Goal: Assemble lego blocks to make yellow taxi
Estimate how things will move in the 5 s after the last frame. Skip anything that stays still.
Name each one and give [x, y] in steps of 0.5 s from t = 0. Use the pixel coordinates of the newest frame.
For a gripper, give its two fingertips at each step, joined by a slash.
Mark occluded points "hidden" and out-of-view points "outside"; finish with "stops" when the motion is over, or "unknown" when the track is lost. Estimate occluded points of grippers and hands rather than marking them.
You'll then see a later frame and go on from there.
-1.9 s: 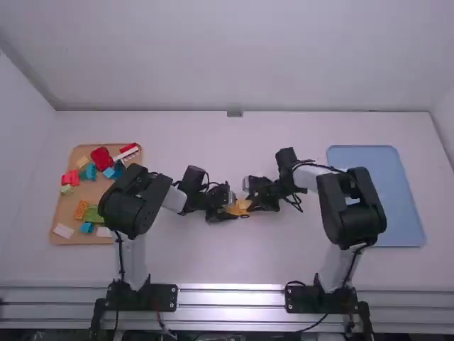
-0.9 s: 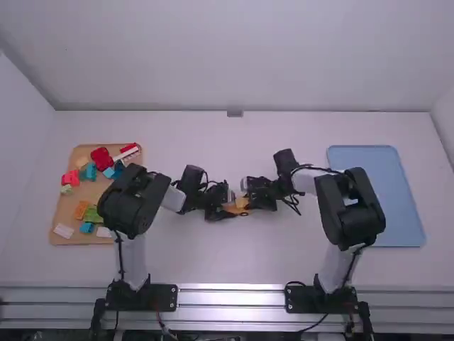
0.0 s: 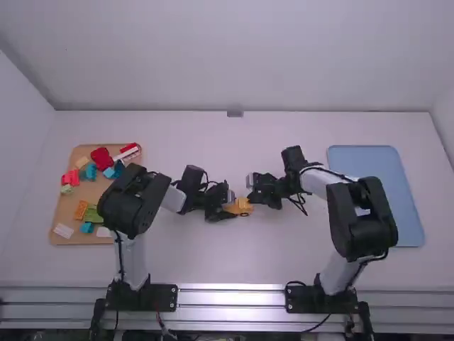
robot's left gripper: [236, 200]/[237, 216] [236, 200]/[237, 216] [236, 200]/[237, 216] [236, 200]/[237, 216] [236, 200]/[237, 216] [236, 194]/[237, 220] [219, 175]/[226, 202] [177, 159]/[199, 181] [110, 179]/[145, 172] [50, 204]/[83, 177] [50, 181]/[81, 157]
robot's right gripper: [248, 201]/[248, 198] [248, 201]/[248, 201] [245, 197]/[245, 197] [240, 204]/[240, 204] [240, 205]/[240, 205] [250, 188]/[257, 161] [248, 180]/[258, 155] [232, 162]/[235, 130] [216, 149]/[220, 116] [207, 146]/[208, 115] [203, 149]/[203, 117]

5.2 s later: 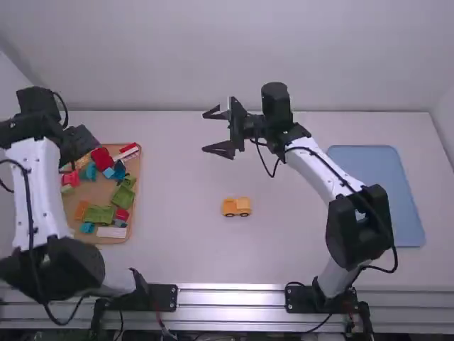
yellow lego block: [82, 163] [82, 163] [82, 163] [82, 163] [82, 163] [82, 163] hidden hidden hidden hidden [111, 154]
robot's left gripper: [57, 167]/[88, 146] [56, 139]/[87, 124] [47, 154]/[76, 138] [53, 158]/[81, 147] [63, 160]/[88, 156] [68, 157]/[87, 163] [72, 156]/[88, 165] [79, 161]/[88, 166] [84, 165]/[90, 167] [79, 156]/[85, 158] [100, 155]/[106, 159]
robot's right gripper: [203, 149]/[203, 117] [202, 150]/[202, 119] [202, 150]/[202, 119] [201, 150]/[203, 121] [197, 153]/[199, 123] [196, 154]/[197, 125] [194, 156]/[195, 127] [190, 157]/[191, 127] [193, 155]/[194, 125] [198, 154]/[199, 124] [207, 153]/[205, 125]

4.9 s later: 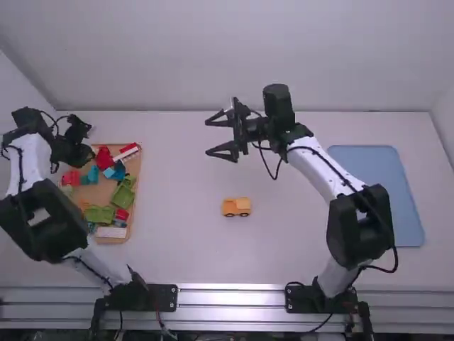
yellow lego block: [92, 151] [170, 166] [194, 180] [214, 190] hidden hidden hidden [204, 202] [204, 202] [203, 204] [201, 205]
robot's left gripper: [87, 152]/[94, 156] [185, 166]/[186, 174] [202, 175]/[201, 183] [209, 196]/[210, 203] [204, 204]/[204, 211] [203, 192]/[204, 218] [200, 184]/[202, 210] [207, 193]/[207, 216] [206, 198]/[207, 209] [206, 201]/[206, 209] [204, 204]/[204, 210]
robot's right gripper: [207, 153]/[206, 124] [226, 173]/[226, 147] [251, 179]/[250, 147] [263, 189]/[264, 156] [258, 192]/[257, 159] [257, 192]/[256, 159] [257, 192]/[256, 159] [255, 193]/[253, 160] [253, 195]/[250, 161] [255, 194]/[253, 160] [253, 205]/[254, 174]

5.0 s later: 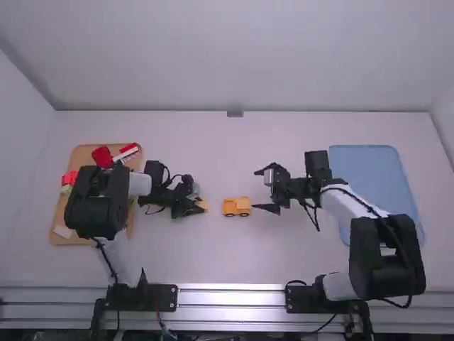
yellow lego block: [201, 205] [218, 204] [226, 203] [228, 202] stops
robot's left gripper: [204, 204]/[204, 210] [223, 202]/[223, 210] [227, 201]/[228, 209] [230, 201]/[230, 208] [232, 203]/[233, 211] [232, 201]/[233, 208] [232, 200]/[233, 209] [233, 199]/[234, 213] [232, 199]/[232, 199] [232, 205]/[232, 205] [233, 207]/[233, 207]
robot's right gripper: [253, 205]/[254, 174] [245, 221]/[248, 194] [239, 216]/[239, 190] [237, 211]/[237, 198] stops

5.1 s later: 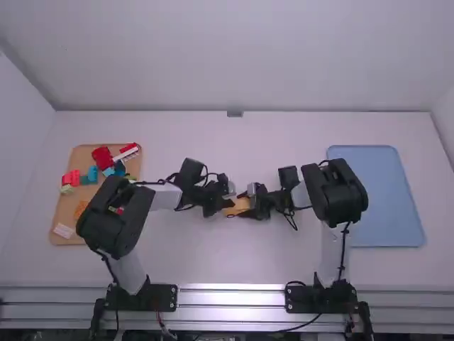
robot's left gripper: [234, 206]/[234, 206] [229, 191]/[230, 193] [201, 163]/[219, 187] [191, 162]/[213, 183] [149, 165]/[182, 169] [106, 168]/[144, 160] [52, 203]/[87, 175] [27, 200]/[59, 170] [65, 169]/[96, 151] [49, 194]/[79, 181] [71, 199]/[89, 200]
robot's right gripper: [238, 213]/[237, 198] [237, 213]/[236, 198] [243, 208]/[243, 194] [247, 212]/[252, 187] [258, 191]/[270, 161] [243, 169]/[250, 137] [233, 161]/[233, 129] [233, 158]/[234, 126] [231, 157]/[233, 125] [226, 158]/[228, 126] [227, 158]/[229, 126]

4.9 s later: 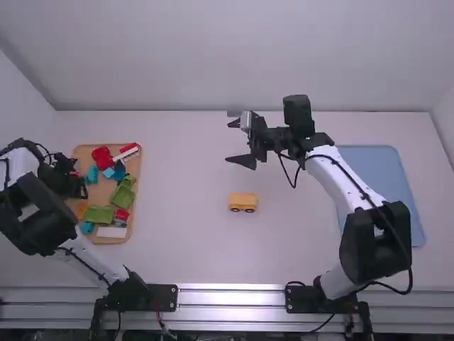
orange-yellow lego roof piece: [82, 210] [82, 210] [82, 210] [80, 209] [78, 209] [69, 186] [102, 154] [181, 141] [208, 141] [212, 141] [216, 141]
robot's left gripper: [68, 197]/[87, 197] [74, 208]/[85, 210] [68, 213]/[82, 213] [73, 216]/[86, 217] [74, 215]/[83, 216] [62, 194]/[70, 193] [90, 152]/[98, 154] [198, 144]/[202, 152] [210, 143]/[213, 150] [219, 147]/[221, 154] [219, 144]/[221, 152]
robot's right gripper: [226, 158]/[229, 126] [228, 155]/[232, 124] [230, 154]/[235, 122] [230, 154]/[234, 122] [230, 154]/[234, 122] [229, 150]/[235, 118] [226, 142]/[232, 110] [220, 149]/[216, 121] [218, 152]/[213, 133] [214, 148]/[211, 132] [217, 147]/[214, 137]

